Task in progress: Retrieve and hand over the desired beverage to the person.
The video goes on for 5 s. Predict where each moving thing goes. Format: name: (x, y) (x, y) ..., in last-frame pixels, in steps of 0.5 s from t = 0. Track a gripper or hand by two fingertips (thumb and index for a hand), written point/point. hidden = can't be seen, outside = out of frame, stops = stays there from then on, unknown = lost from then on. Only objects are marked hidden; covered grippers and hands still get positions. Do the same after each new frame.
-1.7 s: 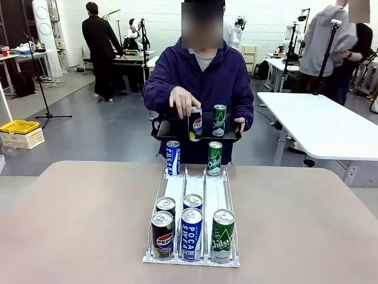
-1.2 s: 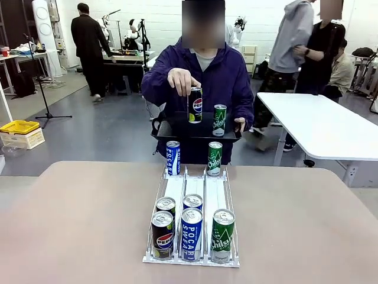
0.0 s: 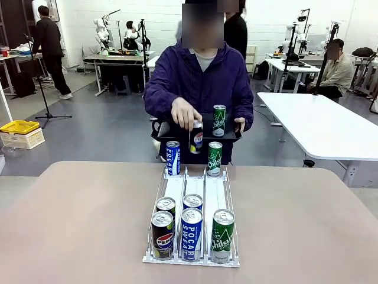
black Pepsi can: (196, 137) (196, 160) stops
hand on the left: (201, 120)/(191, 130) (201, 144)/(191, 153) (162, 119)/(155, 127) (156, 122)/(151, 130) (150, 126)/(148, 134) (150, 122)/(148, 131) (153, 118)/(151, 126) (156, 115)/(153, 123) (158, 114)/(155, 122) stops
robot's left gripper: outside outside outside outside outside outside (28, 91)/(21, 98) (95, 164)/(70, 157) (129, 188)/(91, 178) (132, 190)/(94, 182) (132, 189)/(94, 180)

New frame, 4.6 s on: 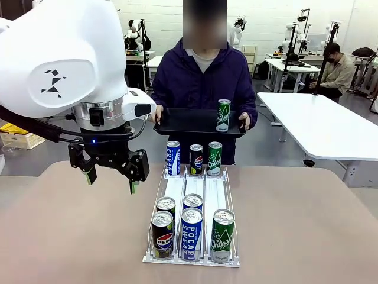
black Pepsi can: (162, 235) (162, 235) (162, 235) (162, 235) (162, 235) (162, 235) (162, 235) (162, 235) (162, 232) (162, 226) (162, 221)
robot's left gripper: (133, 190)/(95, 181) (132, 189)/(94, 181) (148, 204)/(110, 196) (165, 224)/(127, 221) (176, 223)/(140, 221) (177, 223)/(141, 219) (175, 226)/(140, 222) (174, 225)/(140, 220) (171, 224)/(146, 221) (168, 225)/(153, 223) (172, 221)/(151, 218)

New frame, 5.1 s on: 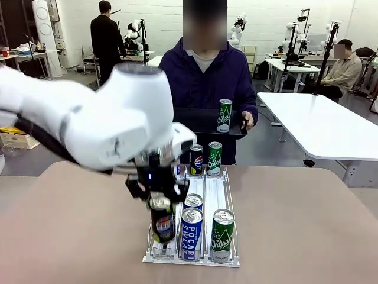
black Pepsi can: (162, 220) (150, 158) (155, 137) (158, 129) (158, 130) (158, 130) (158, 130) (159, 133) (163, 132) (164, 136) (164, 139)
black Pepsi can: (166, 221) (164, 234) stops
black serving tray: (201, 123) (201, 120) (200, 118) (196, 127) (194, 141) (193, 147) (194, 149) stops
green Chilsung can: (224, 116) (224, 112) (223, 109) (225, 116) (228, 131) (227, 138) (228, 140) (227, 140) (230, 141) stops
hand on the left: outside outside (154, 102)/(149, 109) (146, 113)/(144, 122) (139, 128)/(139, 140) (135, 136)/(136, 148) (135, 138)/(135, 150) (133, 137)/(134, 149) (135, 137)/(136, 150) stops
hand on the right: (245, 117)/(248, 129) (244, 113)/(248, 125) (244, 107)/(246, 121) (248, 116)/(249, 130) (252, 131)/(252, 145) (252, 137)/(252, 151) (252, 137)/(252, 153) (252, 137)/(252, 153) (255, 139)/(255, 154) stops
robot's left gripper: (173, 212)/(152, 210) (162, 136)/(137, 132) (168, 115)/(145, 113) (170, 117)/(147, 114) (170, 117)/(147, 114) (170, 117)/(147, 114) (170, 117)/(147, 114) (171, 119)/(148, 117) (173, 121)/(154, 119) (173, 124)/(155, 122) (176, 128)/(150, 125)

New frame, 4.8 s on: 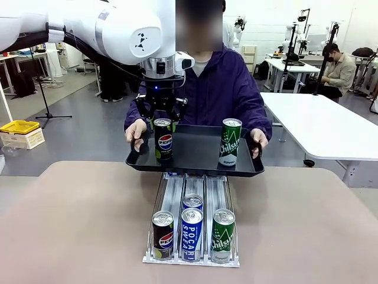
black Pepsi can: (164, 140) (164, 138) (165, 137) (171, 132) (181, 123) (191, 115) (222, 112) (265, 112) (288, 114) (310, 115) (327, 122)
black serving tray: (195, 150) (195, 149) (196, 147) (200, 141) (206, 132) (212, 122) (232, 117) (262, 115) (280, 117) (299, 118) (314, 124)
green Chilsung can: (230, 142) (230, 141) (230, 139) (233, 132) (237, 122) (241, 112) (257, 105) (282, 101) (292, 101) (301, 102) (314, 108)
hand on the left: (137, 137)/(138, 150) (138, 135)/(139, 148) (139, 134)/(140, 147) (145, 129)/(146, 142) (155, 123)/(156, 134) (164, 117)/(166, 127) (197, 117)/(199, 126) (245, 120)/(246, 128) (276, 124)/(275, 130) (307, 127)/(303, 133) (327, 134)/(324, 140)
hand on the right: (256, 140)/(256, 156) (256, 139)/(255, 154) (256, 137)/(255, 153) (254, 131)/(254, 145) (252, 121)/(254, 132) (250, 111)/(253, 120) (252, 103)/(257, 110) (258, 97)/(265, 102) (269, 100)/(275, 104) (281, 102)/(285, 107) (294, 108)/(295, 112)
robot's left gripper: (173, 129)/(154, 127) (177, 127)/(151, 124) (178, 126)/(150, 123) (175, 123)/(144, 118) (163, 126)/(129, 121) (147, 145)/(113, 140) (149, 144)/(115, 139) (148, 143)/(115, 139) (150, 131)/(117, 130) (69, 46)/(58, 67) outside/(3, 91)

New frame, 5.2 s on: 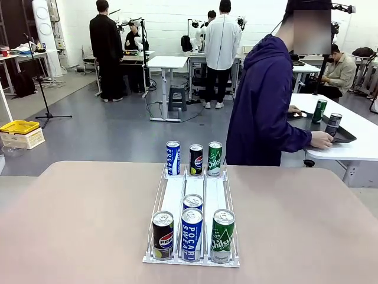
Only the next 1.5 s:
black Pepsi can: (333, 126) (343, 129) stops
black serving tray: (319, 127) (328, 130) stops
green Chilsung can: (320, 111) (328, 115) stops
hand on the left: (333, 138)/(330, 145) (348, 145)/(345, 150) stops
hand on the right: (300, 111)/(298, 115) (309, 115)/(306, 119) stops

